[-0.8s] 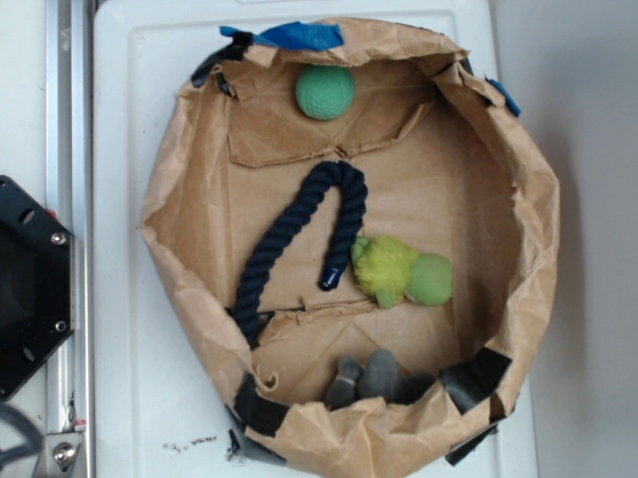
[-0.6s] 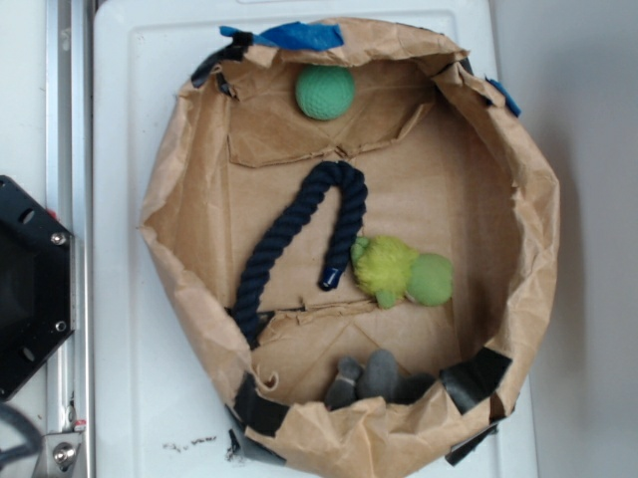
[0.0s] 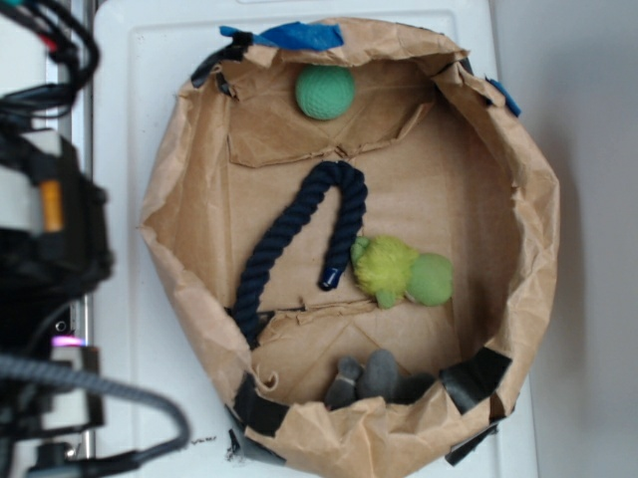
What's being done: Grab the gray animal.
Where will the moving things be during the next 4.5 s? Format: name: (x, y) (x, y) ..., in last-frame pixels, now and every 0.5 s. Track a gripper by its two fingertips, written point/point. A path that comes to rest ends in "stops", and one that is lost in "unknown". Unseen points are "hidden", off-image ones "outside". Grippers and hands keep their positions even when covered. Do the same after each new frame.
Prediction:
robot's right gripper: (82, 230)/(85, 385) (232, 260)/(248, 391) (298, 261)/(315, 370) (315, 251)/(335, 349) (325, 311)/(345, 410) (351, 343)/(366, 441) (381, 365)/(387, 461) (385, 372)/(390, 449) (382, 380)/(386, 440) (381, 336)/(391, 390)

